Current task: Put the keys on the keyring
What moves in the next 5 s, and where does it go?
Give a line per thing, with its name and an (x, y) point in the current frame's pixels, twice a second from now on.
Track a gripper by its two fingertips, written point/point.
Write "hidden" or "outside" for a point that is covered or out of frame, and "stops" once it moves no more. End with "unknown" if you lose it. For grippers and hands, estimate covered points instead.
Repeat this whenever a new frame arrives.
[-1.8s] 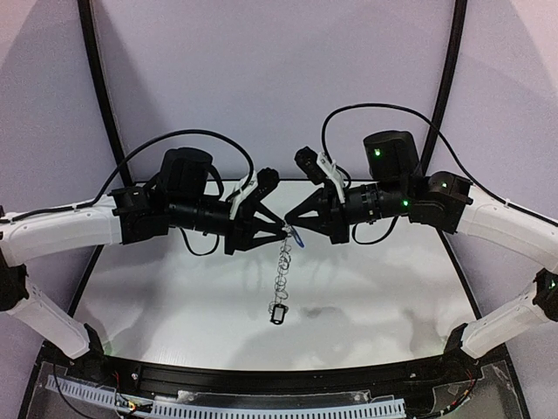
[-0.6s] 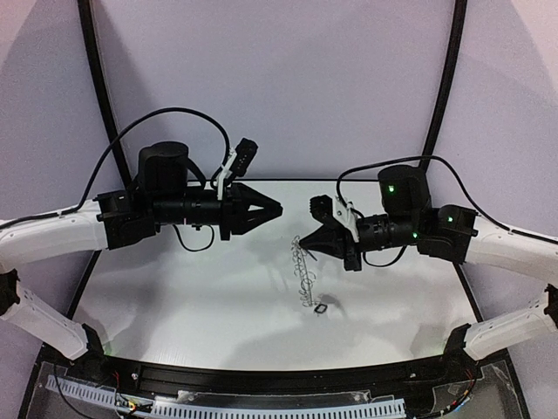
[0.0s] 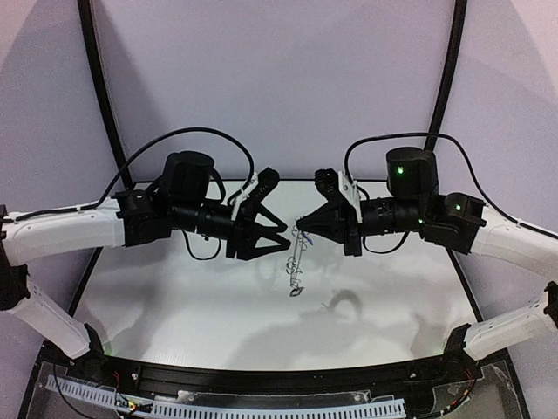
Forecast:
metal ring plate with small keyrings: (297, 257) (292, 269) (296, 267) (302, 268) (302, 268) (299, 269) (301, 262) (288, 255) (287, 260) (294, 252) (298, 254)
key with black tag: (296, 292) (277, 310) (284, 308) (273, 295) (277, 299) (289, 314) (282, 299) (277, 302) (285, 304) (289, 297) (288, 298)
left gripper: (288, 228)/(291, 245) (292, 229)/(295, 246) (296, 233)/(296, 238) (290, 225)/(289, 229) (291, 224)/(291, 233) (297, 229)/(298, 244) (299, 232)/(298, 237) (293, 220)/(292, 224) (294, 223)/(293, 228) stops

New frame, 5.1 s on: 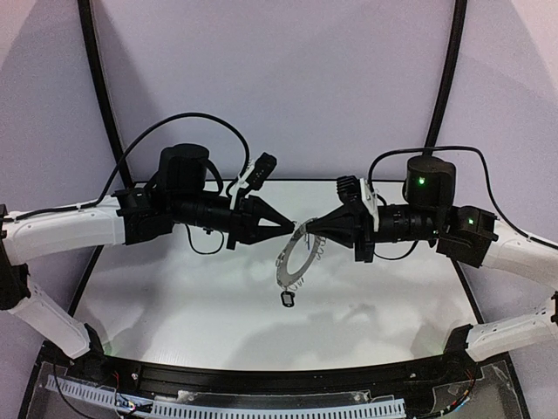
metal ring plate with small keyrings: (299, 254) (291, 263) (294, 271) (296, 288) (296, 263) (300, 246) (301, 233) (301, 222) (291, 231) (290, 224) (290, 218)
key with blue tag: (308, 237) (306, 240) (308, 240) (305, 264) (299, 238) (302, 221) (302, 210) (302, 203) stops
key with black tag: (288, 299) (271, 304) (300, 319) (291, 336) (338, 288) (284, 270) hidden hidden (276, 275) (263, 256) (267, 255)
left gripper: (295, 225)/(294, 230) (295, 230)/(294, 234) (295, 240)/(293, 245) (297, 259)/(294, 263) (282, 237)/(281, 271) (259, 191)/(274, 225) (265, 181)/(286, 212) (281, 182)/(302, 211) (288, 179)/(309, 207) (294, 195)/(302, 209) (290, 207)/(294, 213)
right gripper: (306, 225)/(307, 230) (304, 226)/(304, 230) (301, 225)/(302, 230) (299, 248)/(301, 252) (293, 226)/(294, 230) (295, 203)/(296, 207) (296, 192)/(296, 196) (296, 186)/(296, 189) (293, 185)/(294, 189) (295, 183)/(296, 187) (299, 183)/(300, 188)

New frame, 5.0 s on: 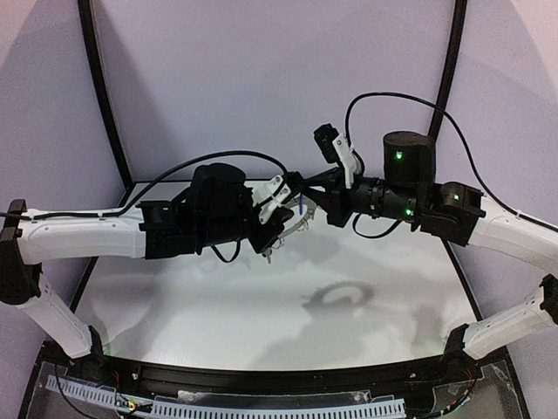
metal ring plate with small keyrings: (289, 217) (287, 249) (283, 274) (289, 266) (298, 250) (305, 235) (302, 229) (303, 225) (317, 211) (316, 233) (307, 276)
key with blue tag: (301, 201) hidden hidden hidden hidden (308, 204) (307, 196) (306, 197) (310, 202) (319, 217) (323, 257)
key with black tag: (268, 255) (251, 272) (245, 290) (257, 289) (276, 282) (287, 274) (273, 259) (270, 246) (308, 241) (286, 266) (274, 302)
left gripper: (289, 208)/(294, 214) (287, 236)/(292, 246) (284, 265)/(284, 275) (285, 248)/(288, 259) (288, 216)/(295, 229) (293, 196)/(302, 211) (301, 200)/(310, 214) (305, 198)/(311, 208) (304, 198)/(307, 203) (303, 213)/(306, 218) (303, 253)/(305, 257)
right gripper: (299, 183)/(300, 188) (296, 211)/(297, 215) (296, 234)/(298, 238) (298, 226)/(299, 230) (300, 208)/(301, 212) (302, 193)/(303, 197) (304, 186)/(305, 190) (304, 185)/(305, 189) (306, 183)/(307, 188) (309, 198)/(310, 203) (311, 241)/(313, 245)

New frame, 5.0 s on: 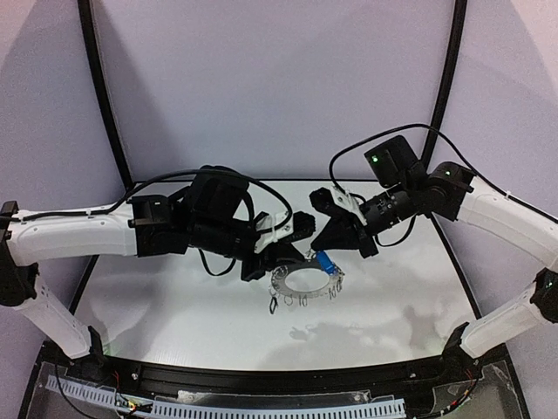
metal ring plate with small keyrings: (306, 279) (293, 296) (295, 302) (299, 294) (301, 290) (300, 291) (306, 276) (307, 279) (310, 274) (310, 271) (314, 270)
key with blue tag: (323, 260) (305, 275) (298, 291) (304, 283) (301, 282) (306, 282) (314, 259) (316, 257) (316, 260) (313, 256) (312, 253)
key with black tag: (273, 305) (259, 319) (262, 327) (266, 307) (270, 313) (268, 313) (296, 263) (290, 272) (284, 273) (298, 263) (286, 270)
left gripper: (303, 256)/(305, 260) (297, 274)/(297, 278) (298, 279)/(297, 283) (301, 275)/(300, 278) (301, 270)/(301, 274) (299, 265)/(300, 274) (289, 225)/(305, 272) (296, 213)/(310, 247) (301, 223)/(311, 246) (301, 231)/(307, 251) (308, 238)/(309, 244)
right gripper: (311, 244)/(313, 249) (299, 261)/(300, 265) (295, 240)/(301, 254) (299, 246)/(308, 264) (301, 254)/(308, 268) (301, 261)/(304, 266) (307, 243)/(308, 248) (309, 243)/(311, 247) (310, 242)/(312, 247) (308, 240)/(309, 244) (307, 234)/(309, 240)

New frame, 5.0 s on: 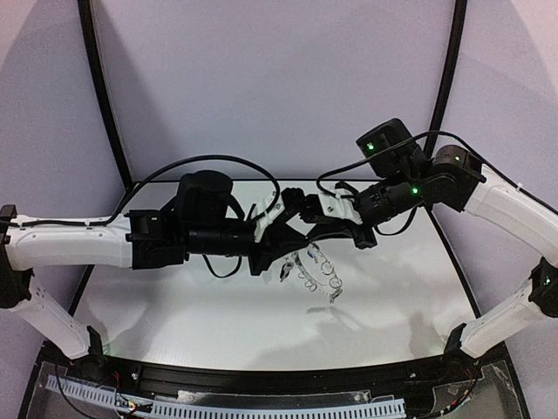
metal ring plate with small keyrings: (315, 270) (308, 271) (302, 278) (305, 272) (305, 277) (282, 275) (310, 252) (292, 255) (298, 237) (307, 236) (299, 234)
key with blue tag: (312, 253) (315, 253) (312, 260) (312, 252) (313, 260) (307, 252) (306, 226) (304, 221) (306, 210) (303, 206) (303, 204)
key with black tag: (286, 271) (291, 261) (291, 270) (290, 259) (296, 270) hidden (270, 272) (288, 304) (277, 268) (281, 250) (282, 255)
left gripper: (308, 238)/(309, 244) (308, 238)/(309, 243) (305, 247)/(305, 251) (306, 239)/(306, 243) (307, 244)/(307, 248) (303, 239)/(303, 244) (301, 227)/(305, 244) (298, 214)/(304, 231) (295, 208)/(303, 222) (297, 203)/(305, 214) (300, 202)/(307, 211)
right gripper: (307, 235)/(309, 240) (306, 220)/(309, 243) (327, 209)/(329, 232) (315, 233)/(319, 250) (312, 244)/(313, 249) (306, 244)/(307, 249) (299, 218)/(301, 222) (303, 214)/(304, 218) (302, 204)/(303, 209) (300, 199)/(301, 203) (298, 195)/(300, 199)

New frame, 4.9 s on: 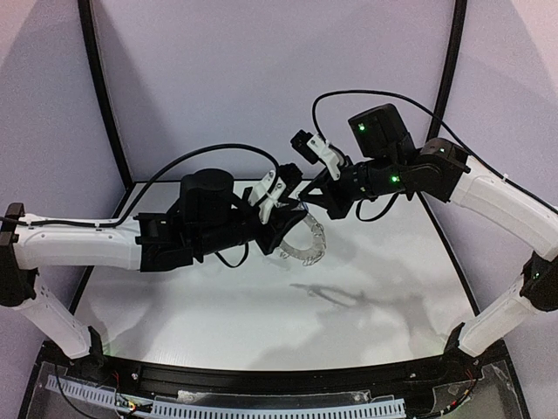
metal ring plate with small keyrings: (300, 235) (295, 231) (301, 231) (298, 233) (302, 228) (301, 224) (296, 236) (285, 250) (276, 248) (263, 243) (252, 237)
key with blue tag: (303, 204) (304, 204) (304, 203) (304, 203) (310, 205) (307, 210) (305, 224) (300, 242) hidden hidden hidden
key with black tag: (284, 254) (266, 262) (287, 267) (281, 269) (273, 259) (277, 263) (273, 270) (259, 280) (248, 284) (236, 273) (241, 265)
left gripper: (300, 202)/(308, 212) (299, 202)/(302, 207) (297, 206)/(299, 211) (296, 210)/(303, 222) (303, 203)/(305, 208) (301, 206)/(303, 211) (297, 218)/(299, 223) (290, 234)/(292, 238) (279, 234)/(280, 238) (262, 231)/(265, 235) (237, 222)/(238, 226)
right gripper: (298, 195)/(300, 199) (298, 195)/(300, 199) (301, 194)/(302, 198) (300, 196)/(302, 201) (300, 194)/(302, 198) (302, 195)/(303, 199) (302, 209)/(303, 213) (296, 227)/(299, 230) (303, 223)/(305, 227) (354, 171)/(332, 198) (362, 172)/(357, 181)

